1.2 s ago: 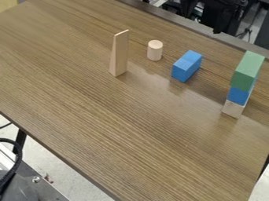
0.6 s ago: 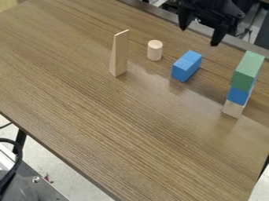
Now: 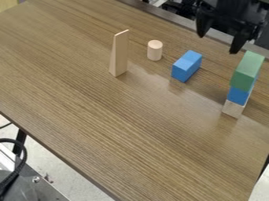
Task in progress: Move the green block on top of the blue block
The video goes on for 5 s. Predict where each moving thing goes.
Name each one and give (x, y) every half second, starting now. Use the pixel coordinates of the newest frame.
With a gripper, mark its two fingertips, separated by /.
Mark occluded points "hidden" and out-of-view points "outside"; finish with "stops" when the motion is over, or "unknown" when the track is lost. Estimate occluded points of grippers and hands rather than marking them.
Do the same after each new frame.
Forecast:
green rectangular block: (247, 71) (247, 71) (247, 71) (247, 71) (241, 62) (232, 50) (224, 39) (201, 36) (188, 36) (188, 40) (186, 42)
blue rectangular block: (243, 87) (243, 87) (243, 87) (243, 87) (232, 87) (219, 87) (206, 88) (200, 87) (196, 87) stops
black robot gripper: (201, 37)/(232, 53) (213, 44)/(246, 60) (224, 53)/(258, 68) (232, 58)/(267, 72) (227, 54)/(259, 66) (218, 49)/(248, 59) (210, 44)/(236, 51) (188, 41)/(213, 49) (176, 41)/(198, 51) (177, 45)/(195, 56) (176, 46)/(193, 58)

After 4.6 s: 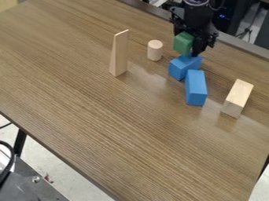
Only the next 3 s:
green rectangular block: (188, 41) (186, 42) (184, 43) (183, 41) (182, 39) (182, 44) (183, 49)
blue rectangular block: (185, 65) (185, 65) (184, 66) (182, 67) (181, 69) stops
black robot gripper: (177, 45)/(194, 57) (175, 47)/(192, 58) (174, 47)/(190, 58) (173, 45)/(189, 57) (171, 43)/(188, 55) (172, 48)/(189, 60) (173, 53)/(189, 65)

